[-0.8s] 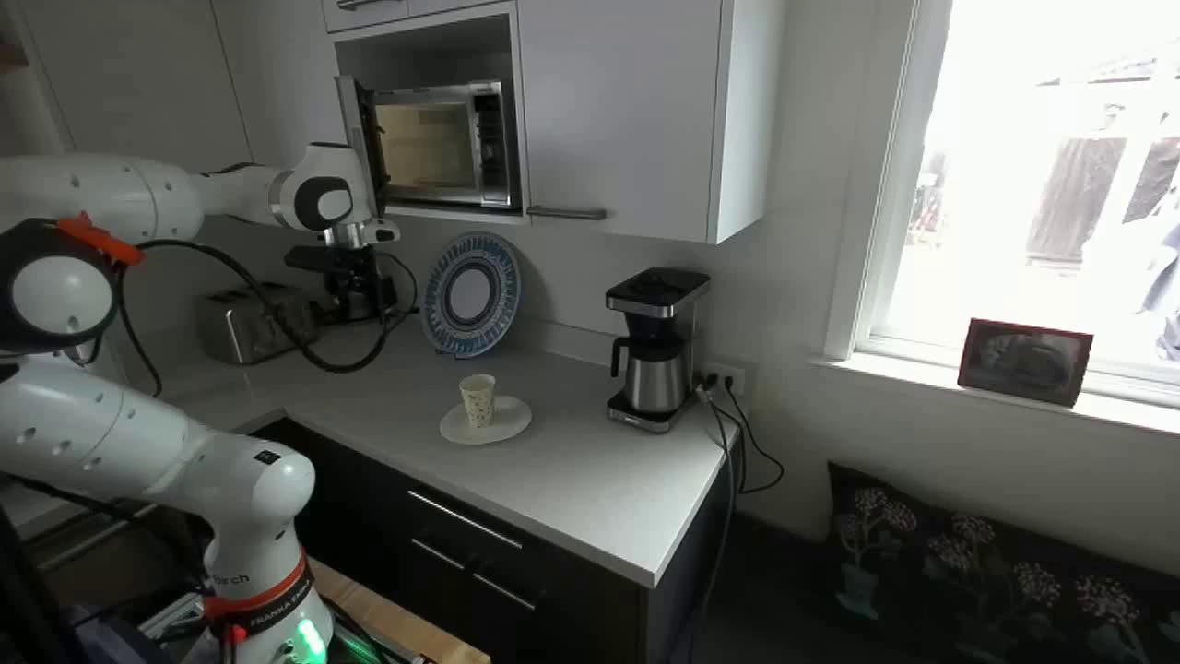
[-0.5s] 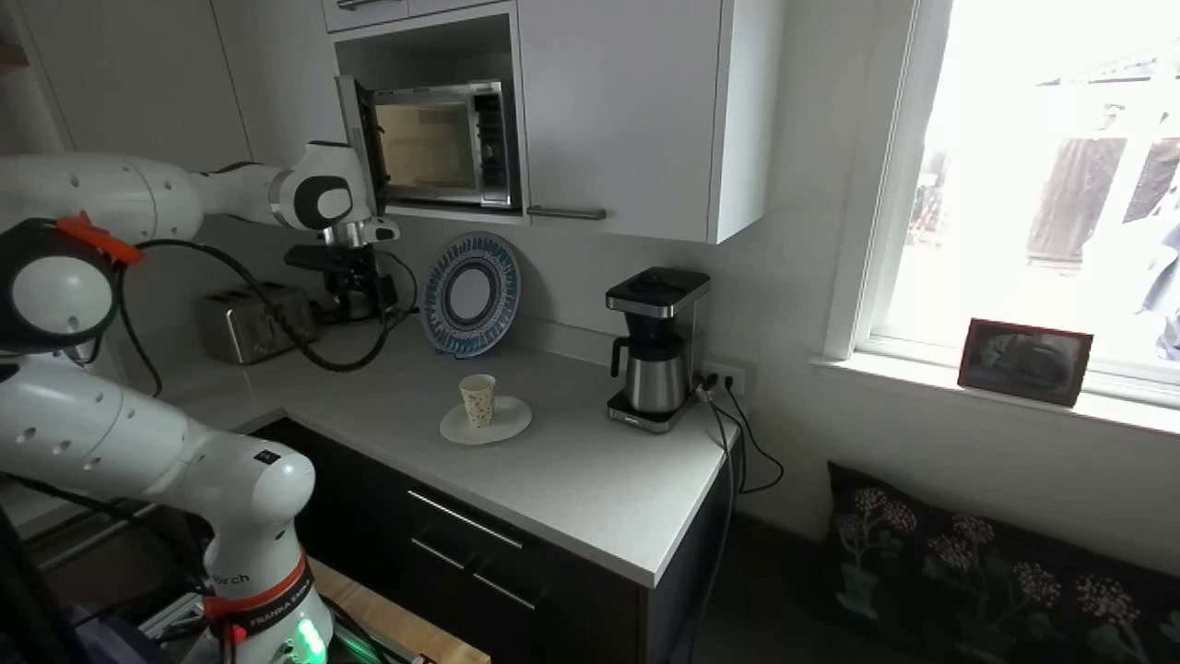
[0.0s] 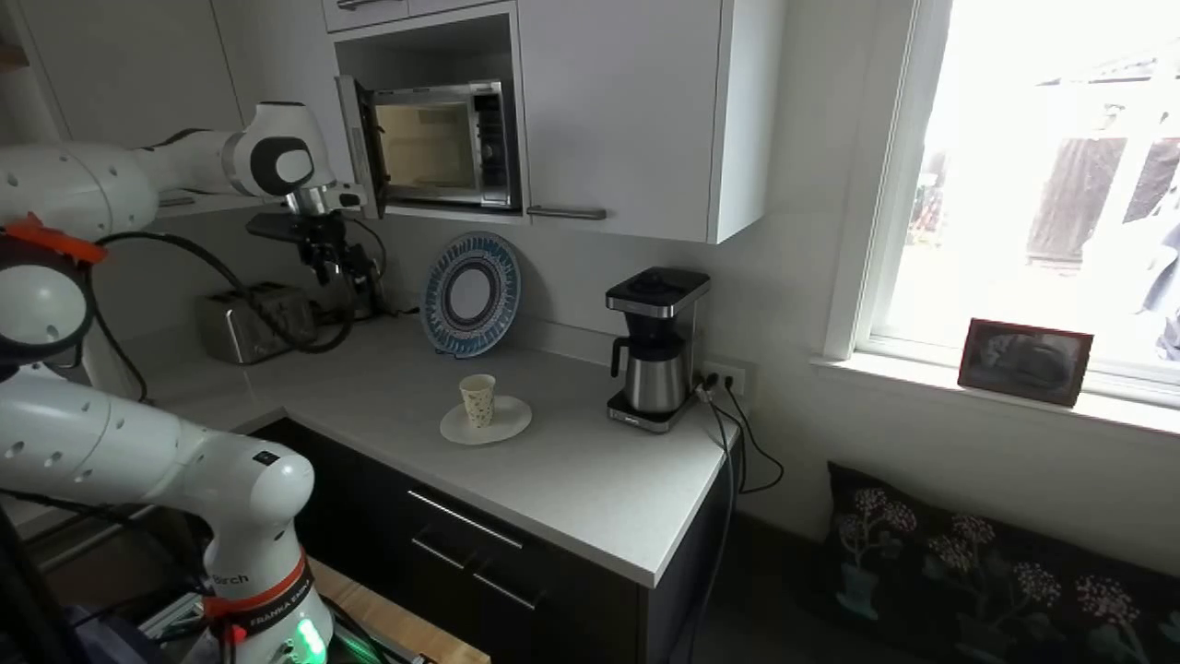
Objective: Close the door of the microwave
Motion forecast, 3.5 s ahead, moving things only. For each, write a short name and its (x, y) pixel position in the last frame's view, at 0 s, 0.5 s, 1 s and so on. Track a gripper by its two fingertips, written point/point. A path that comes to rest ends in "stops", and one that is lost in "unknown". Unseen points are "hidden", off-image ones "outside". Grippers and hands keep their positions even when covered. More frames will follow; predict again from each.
microwave door: (361, 148) (361, 148) (361, 148) (364, 148) (383, 146) (401, 144) stops
gripper: (363, 294)/(330, 287) (338, 263)/(312, 256) (350, 223)/(325, 222) (360, 201)/(351, 203) (386, 186)/(385, 186) (421, 194)/(421, 194) stops

